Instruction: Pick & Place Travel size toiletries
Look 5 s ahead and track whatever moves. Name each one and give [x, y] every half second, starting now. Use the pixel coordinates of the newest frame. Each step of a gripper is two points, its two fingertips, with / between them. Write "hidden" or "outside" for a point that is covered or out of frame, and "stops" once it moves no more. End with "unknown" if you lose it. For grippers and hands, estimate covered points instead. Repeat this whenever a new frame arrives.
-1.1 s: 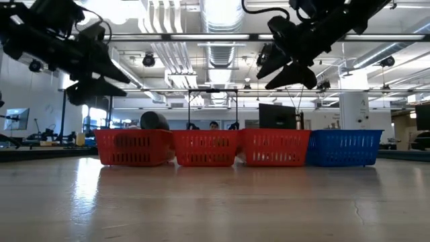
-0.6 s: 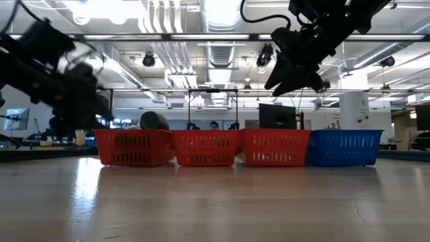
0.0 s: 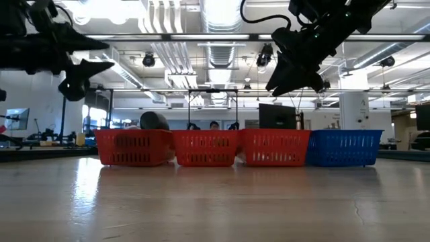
robot's left gripper: [111, 67]/[108, 51] [108, 73]/[102, 56] [107, 67]/[97, 55] [107, 64]/[96, 58] stops
robot's right gripper: [267, 90]/[273, 95] [268, 91]/[272, 94] [269, 92]/[271, 93] [269, 92]/[271, 93] [268, 91]/[272, 94] [279, 38]/[281, 46] [321, 19]/[318, 29] [342, 24]/[333, 36] [347, 31]/[337, 41] [345, 35]/[338, 44] [344, 38]/[339, 44]

